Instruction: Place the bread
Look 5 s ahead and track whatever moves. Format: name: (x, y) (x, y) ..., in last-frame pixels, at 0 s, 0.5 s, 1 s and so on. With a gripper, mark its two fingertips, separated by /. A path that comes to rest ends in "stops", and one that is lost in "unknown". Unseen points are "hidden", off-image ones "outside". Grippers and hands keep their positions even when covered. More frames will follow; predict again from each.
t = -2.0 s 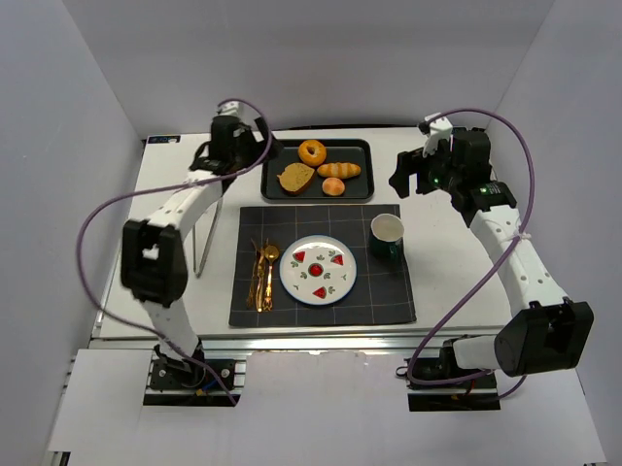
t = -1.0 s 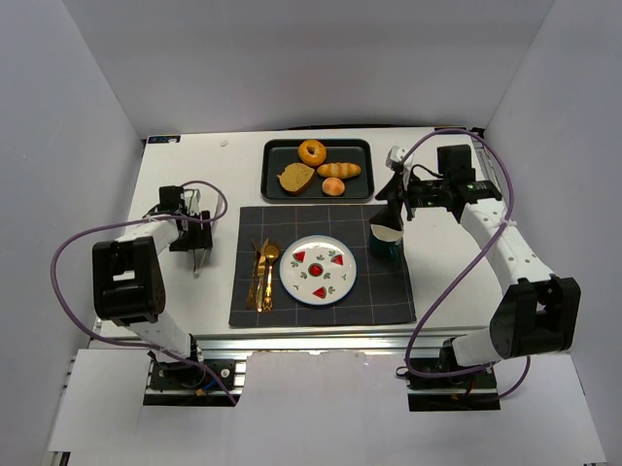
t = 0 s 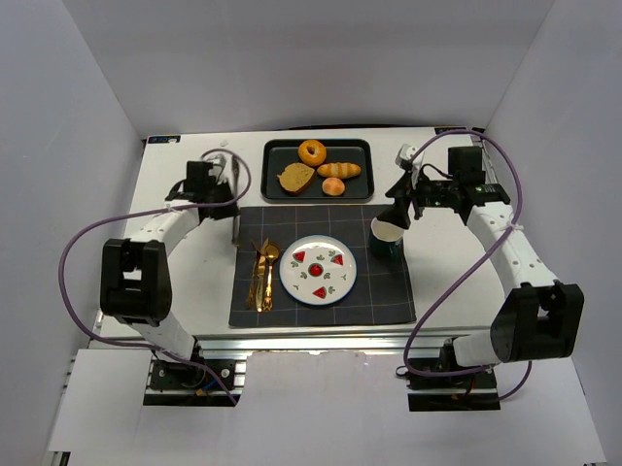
metal tongs: (235, 200) (277, 165) (285, 165) (286, 165) (285, 165) (282, 159) (283, 160) (286, 165) (291, 167) (291, 168) (286, 170)
robot's left gripper: (238, 212)/(239, 212) (279, 171)/(284, 167) (285, 174)/(291, 169) (285, 173)/(292, 168) (284, 174)/(290, 169) (279, 168)/(286, 162) (281, 170)/(288, 164) (284, 176)/(292, 170) (288, 174)/(295, 169) (290, 175)/(294, 172) (287, 167)/(291, 165)

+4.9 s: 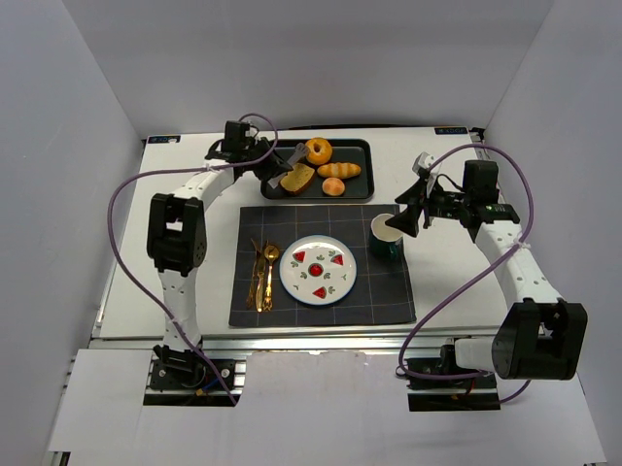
metal tongs: (289, 166) (278, 187) (278, 242) (282, 265) (286, 255) (296, 219) (301, 194) (302, 192) (305, 192) stops
orange bagel: (318, 150) (314, 166) (324, 222) (330, 252) (332, 258) stops
robot's left gripper: (289, 172)/(292, 169) (279, 187)/(283, 184) (276, 255)/(279, 253) (282, 274)/(285, 272) (281, 267)/(289, 264) (292, 221)/(300, 218) (296, 202)/(305, 199) (297, 200)/(306, 196) (300, 200)/(310, 196) (302, 204)/(309, 201) (305, 204)/(308, 202)

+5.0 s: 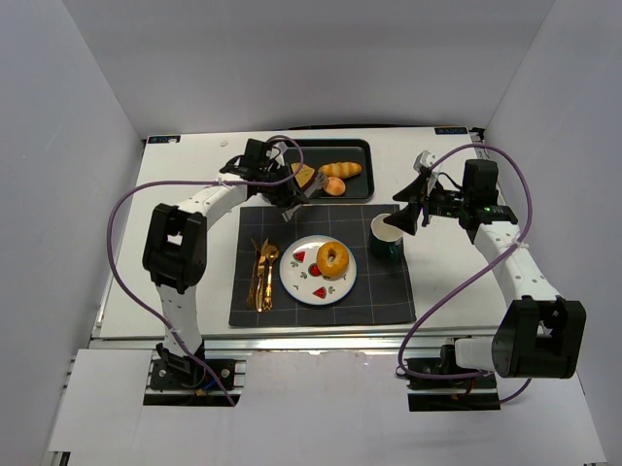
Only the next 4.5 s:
metal tongs: (305, 196) (304, 189) (299, 186) (291, 197) (278, 227) (269, 258) (259, 246) (222, 225) (194, 219) (197, 227)
small round bun: (334, 186) (333, 179) (329, 176) (323, 184) (317, 206) (310, 241) (308, 248) stops
robot's left gripper: (305, 204)/(308, 202) (303, 195)/(307, 193) (298, 194)/(301, 192) (292, 199)/(295, 197) (276, 230)/(279, 228) (269, 269)/(272, 266) (264, 265)/(267, 262) (220, 230)/(223, 227) (195, 227)/(199, 225) (191, 239)/(203, 235)

